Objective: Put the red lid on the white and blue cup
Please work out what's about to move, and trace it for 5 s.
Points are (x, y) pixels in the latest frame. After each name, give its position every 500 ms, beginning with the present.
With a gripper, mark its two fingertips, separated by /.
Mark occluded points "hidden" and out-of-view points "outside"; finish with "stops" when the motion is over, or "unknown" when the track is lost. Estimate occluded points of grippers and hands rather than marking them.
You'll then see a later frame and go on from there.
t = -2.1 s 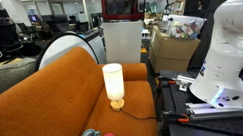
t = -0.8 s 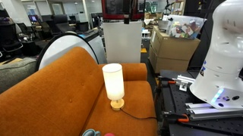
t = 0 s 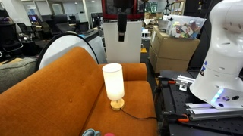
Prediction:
gripper: (120, 34)/(121, 40) (117, 44)/(122, 51) (117, 49)/(121, 56) (114, 77)/(119, 84) (113, 79)/(118, 86) (111, 83)/(113, 93) (109, 92)/(109, 104) (109, 92)/(109, 103) (109, 98)/(110, 110) (107, 107)/(107, 121) (107, 108)/(106, 121)

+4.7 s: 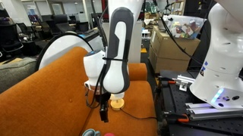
gripper: (107, 108)/(106, 121) (108, 111)/(108, 125) (110, 121)/(111, 134) (108, 126)/outside (107, 126)/outside (105, 127)/outside (104, 127)/outside (106, 130)/outside (106, 131)/outside (107, 132)/outside (108, 132)/outside

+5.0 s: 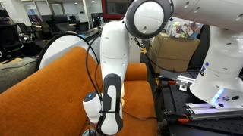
red lid: hidden hidden hidden hidden hidden hidden (105, 130) (102, 130) (102, 132) (103, 134) (103, 134)
gripper: (108, 132)/outside (108, 133)/outside (109, 133)/outside (109, 133)/outside (107, 131)/outside (107, 128)/outside (107, 123)/outside (101, 120)/(98, 133) (98, 121)/outside (102, 127)/outside (109, 130)/outside

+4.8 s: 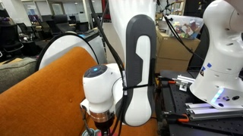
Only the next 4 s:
gripper: (106, 129)/outside (113, 134)/outside outside outside outside outside outside outside outside

